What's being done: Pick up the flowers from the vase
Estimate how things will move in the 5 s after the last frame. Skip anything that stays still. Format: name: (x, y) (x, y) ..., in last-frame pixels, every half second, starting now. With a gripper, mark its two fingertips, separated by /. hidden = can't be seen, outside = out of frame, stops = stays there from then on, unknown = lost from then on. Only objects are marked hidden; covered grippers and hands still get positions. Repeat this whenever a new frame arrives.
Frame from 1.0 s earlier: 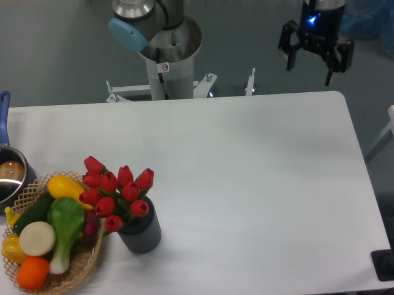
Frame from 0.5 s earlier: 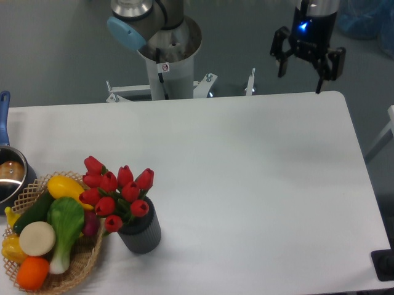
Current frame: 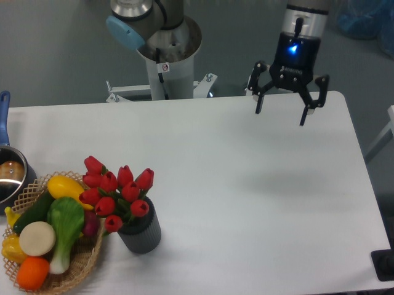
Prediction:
gripper: (302, 121)/(261, 110) (265, 159)/(227, 142) (228, 192)/(196, 168) (188, 209)/(163, 180) (172, 208)/(149, 177) (163, 211)/(140, 180) (150, 224)/(130, 191) (141, 226)/(122, 192) (133, 226)/(117, 193) (126, 221)/(117, 203) (126, 219)/(118, 204)

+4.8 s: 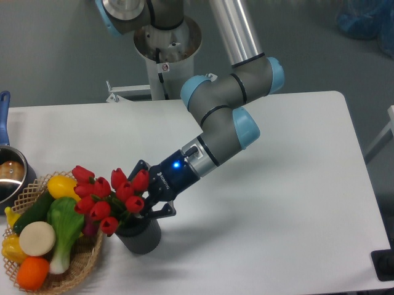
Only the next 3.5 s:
red tulip bouquet: (114, 201) (114, 199) (113, 186) (112, 174) (109, 162) (104, 149) (111, 136) (166, 135)
gripper: (126, 220)/(118, 205) (126, 217)/(118, 203) (126, 210)/(118, 196) (124, 199)/(115, 184) (121, 186)/(112, 171) (116, 176)/(106, 161) (111, 160)/(99, 145) (167, 162)/(151, 148)

